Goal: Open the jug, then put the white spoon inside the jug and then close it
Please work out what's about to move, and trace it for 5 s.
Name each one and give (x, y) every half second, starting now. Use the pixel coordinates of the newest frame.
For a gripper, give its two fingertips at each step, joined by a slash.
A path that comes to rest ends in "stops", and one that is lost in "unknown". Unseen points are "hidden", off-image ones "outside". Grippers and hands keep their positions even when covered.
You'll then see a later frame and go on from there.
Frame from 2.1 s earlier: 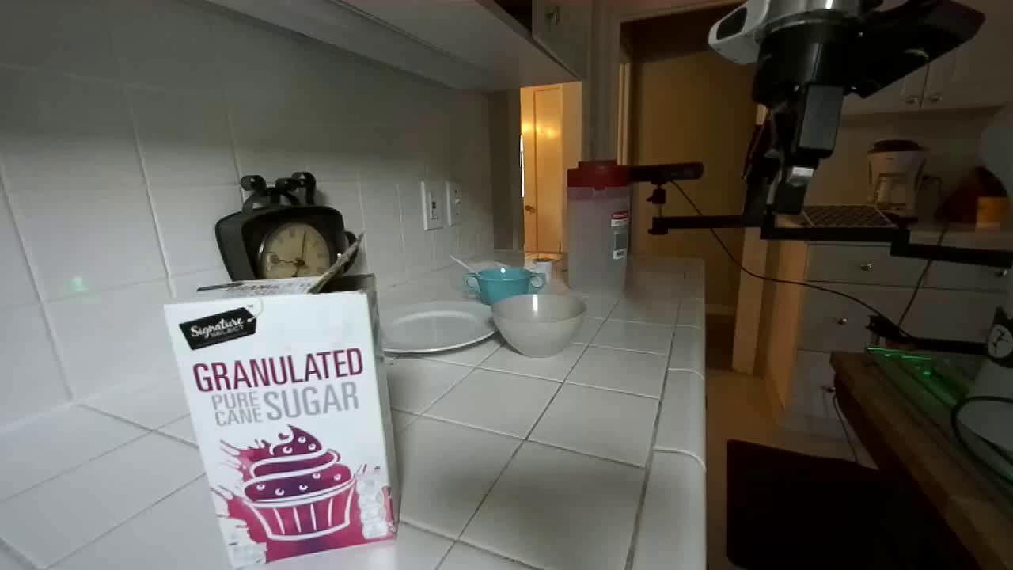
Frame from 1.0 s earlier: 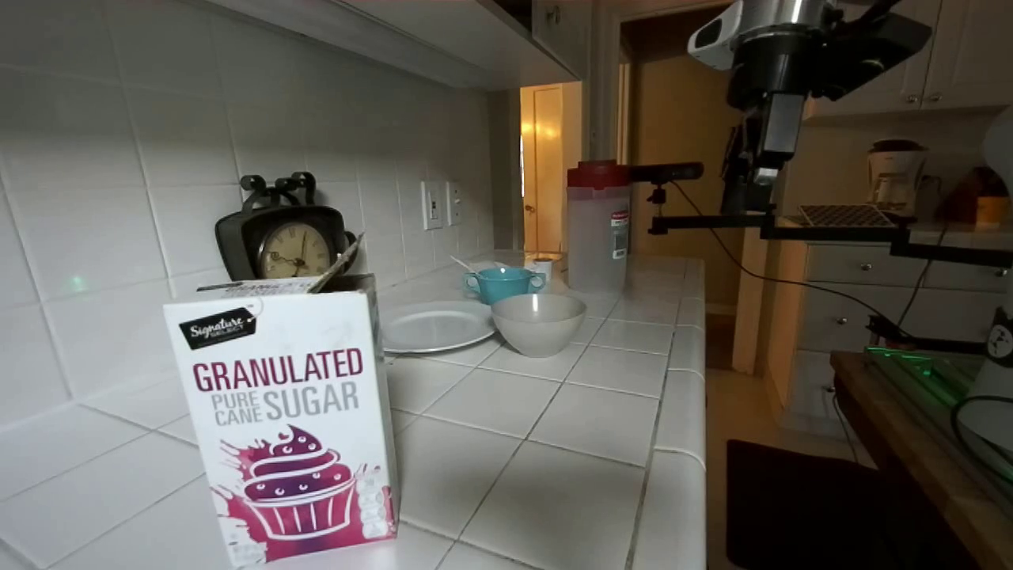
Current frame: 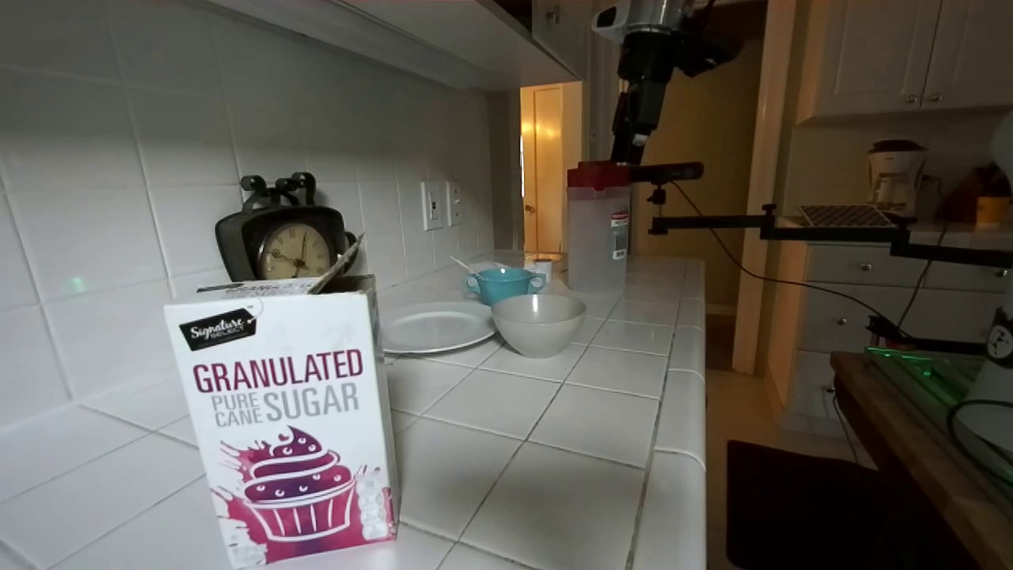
red jug lid: (600, 179) (600, 179) (600, 179) (600, 179) (600, 179) (600, 179) (600, 179) (599, 179) (597, 177) (594, 164) (594, 140)
gripper: (616, 162)/(631, 164) (601, 155)/(611, 161) (600, 155)/(610, 161) (601, 142)/(613, 151) (609, 138)/(621, 146) (601, 153)/(609, 159) (594, 159)/(599, 159) (592, 165)/(594, 164) (591, 166)/(592, 166) (588, 149)/(590, 148) (588, 129)/(590, 128)

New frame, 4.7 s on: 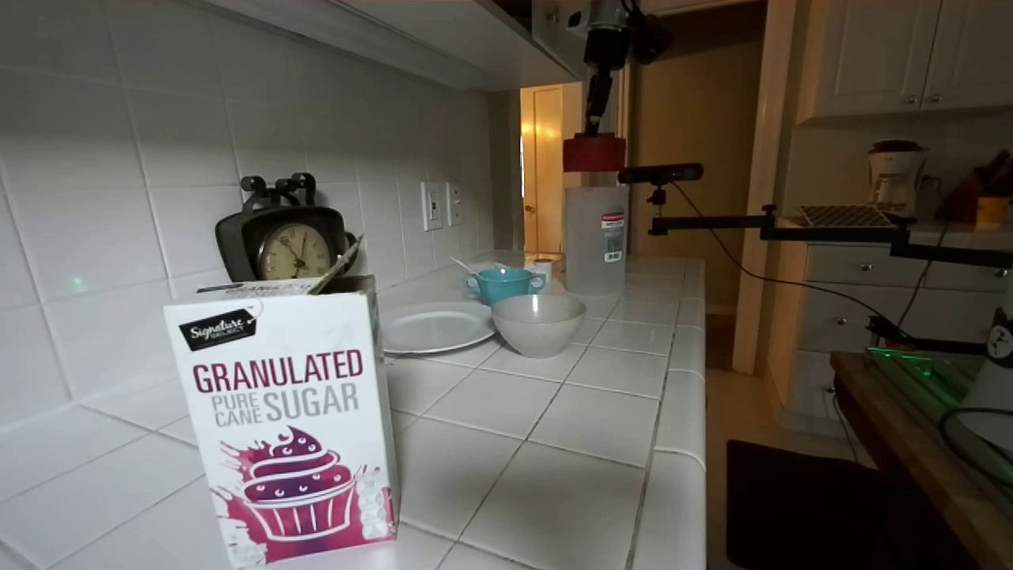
red jug lid: (594, 152) (594, 130) (601, 142) (607, 189) (614, 236) (610, 269) (611, 293) (613, 305) stops
gripper: (588, 138)/(590, 137) (587, 114)/(591, 113) (592, 127)/(601, 126) (593, 180)/(604, 183) (600, 216)/(613, 221) (595, 247)/(609, 253) (597, 271)/(611, 276) (601, 282)/(615, 285) (577, 263)/(608, 276) (547, 214)/(581, 237) (521, 182)/(545, 202)

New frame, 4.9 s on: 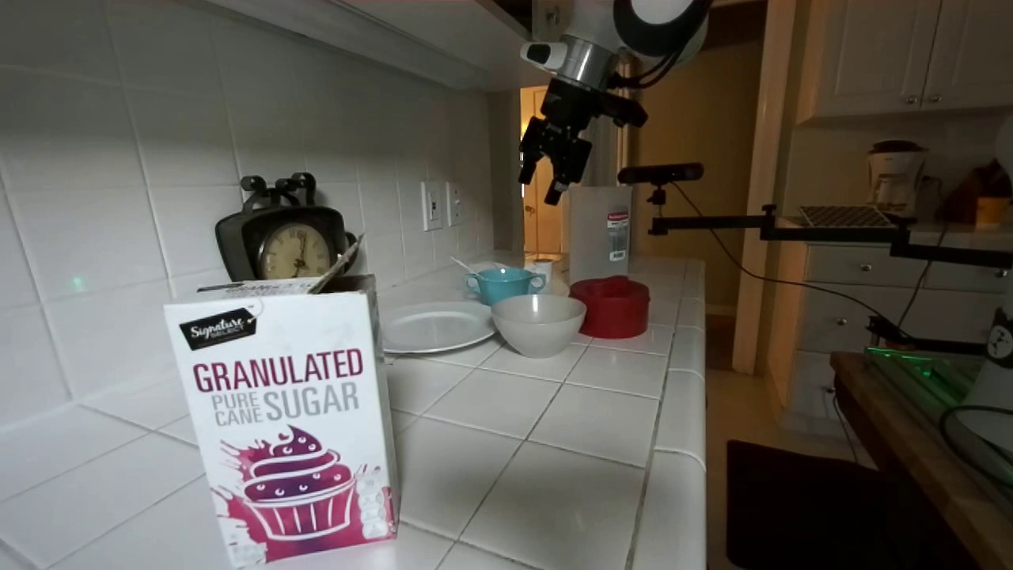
white plastic spoon: (480, 277) (480, 277) (480, 277) (480, 277) (480, 277) (480, 277) (480, 277) (481, 277) (481, 272) (483, 242) (513, 215)
gripper: (524, 182)/(549, 203) (514, 192)/(532, 207) (514, 192)/(532, 207) (505, 216)/(520, 233) (478, 226)/(483, 243) (461, 236)/(461, 253) (455, 250)/(453, 264) (452, 260)/(452, 264) (450, 257)/(449, 259) (445, 218)/(445, 220) (456, 172)/(455, 173)

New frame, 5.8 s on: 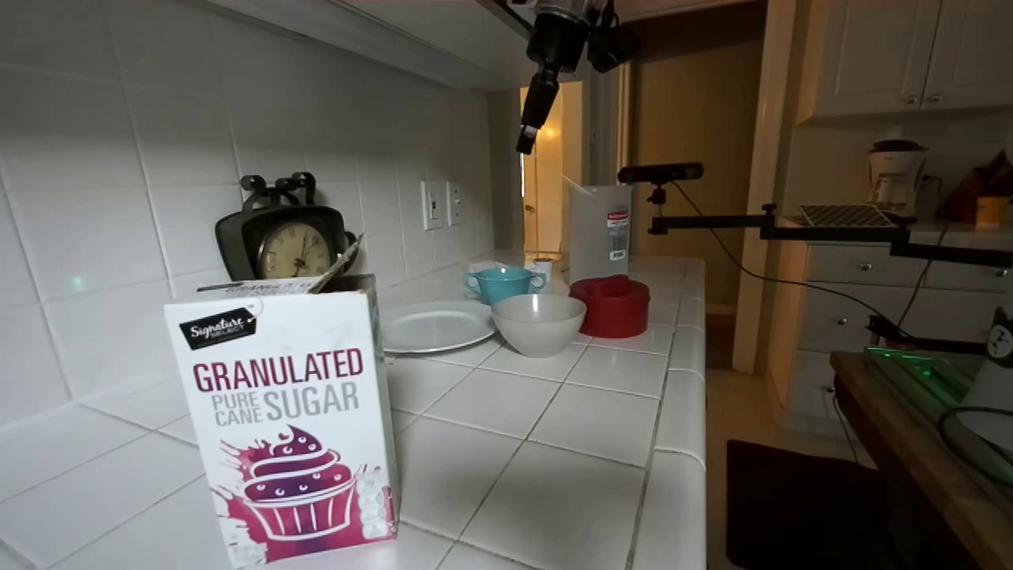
white plastic spoon: (560, 173) (588, 156) (598, 161) (586, 177) (584, 189) (588, 213) (594, 253) stops
gripper: (522, 151)/(523, 152) (549, 130)/(551, 130) (564, 138)/(566, 139) (557, 150)/(561, 152) (550, 163)/(554, 164) (552, 159)/(564, 162) (540, 134)/(570, 140) (548, 163)/(586, 166) (552, 169)/(587, 174) (575, 201)/(616, 201) (606, 233)/(653, 232)

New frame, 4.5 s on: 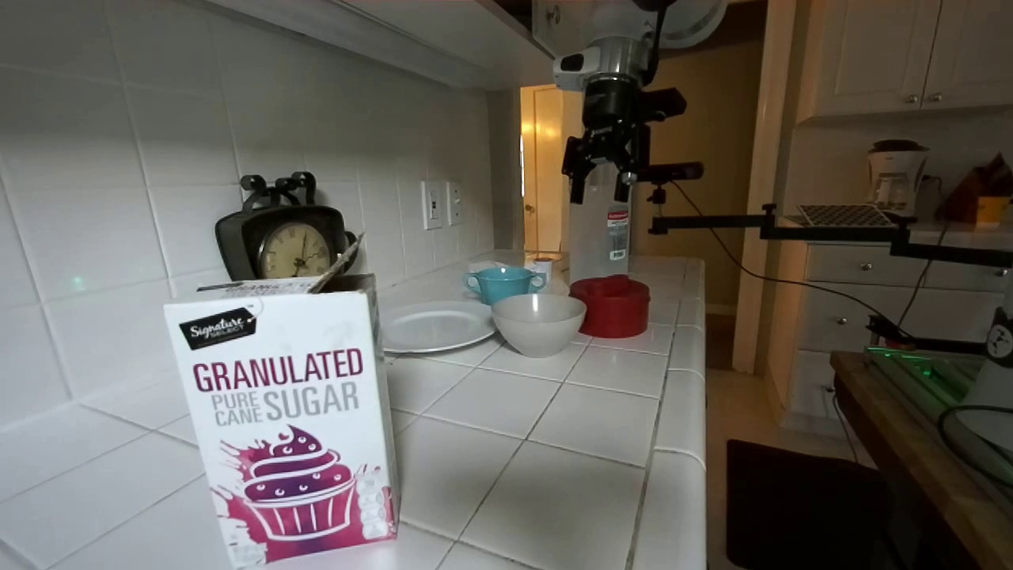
red jug lid: (609, 307) (609, 307) (609, 307) (609, 307) (609, 307) (609, 307) (615, 297) (632, 257) (626, 210) (620, 163) (617, 149)
gripper: (576, 203)/(618, 202) (607, 235)/(654, 235) (600, 249)/(643, 260) (593, 265)/(635, 278) (599, 280)/(621, 288) (598, 281)/(619, 288) (602, 282)/(616, 287) (627, 229)/(643, 230) (620, 148)/(635, 147) (615, 118)/(624, 117) (615, 135)/(621, 134)

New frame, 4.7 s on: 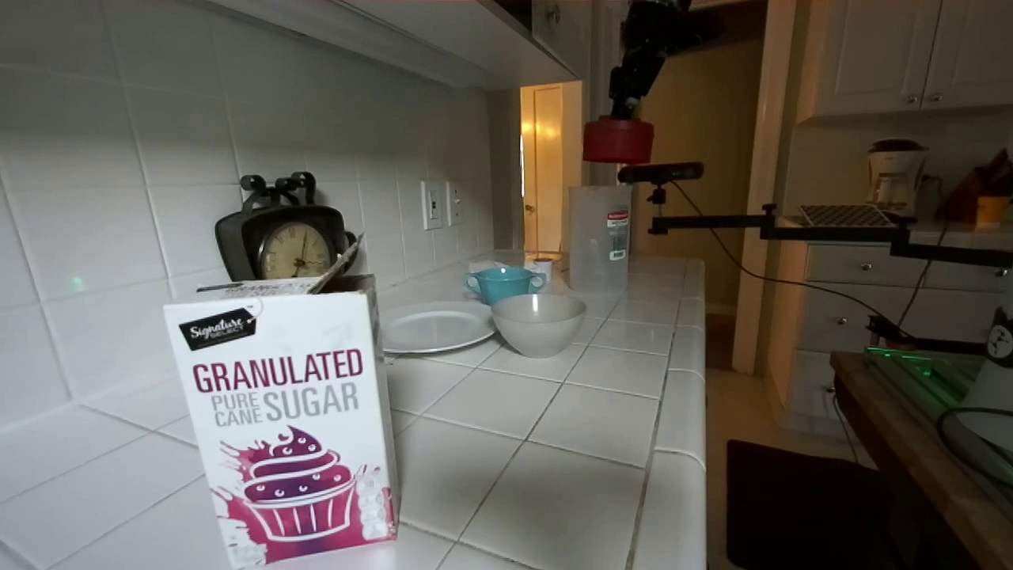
red jug lid: (617, 141) (617, 156) (608, 160) (600, 162) (598, 163) (599, 164) (600, 167) (600, 168) (600, 172) stops
gripper: (614, 124)/(622, 123) (614, 140)/(619, 139) (605, 147)/(609, 146) (594, 148)/(597, 147) (594, 148)/(597, 147) (594, 150)/(598, 149) (596, 153)/(600, 152) (597, 154)/(601, 153) (597, 160)/(601, 159) (594, 164)/(598, 163) (589, 137)/(601, 134)

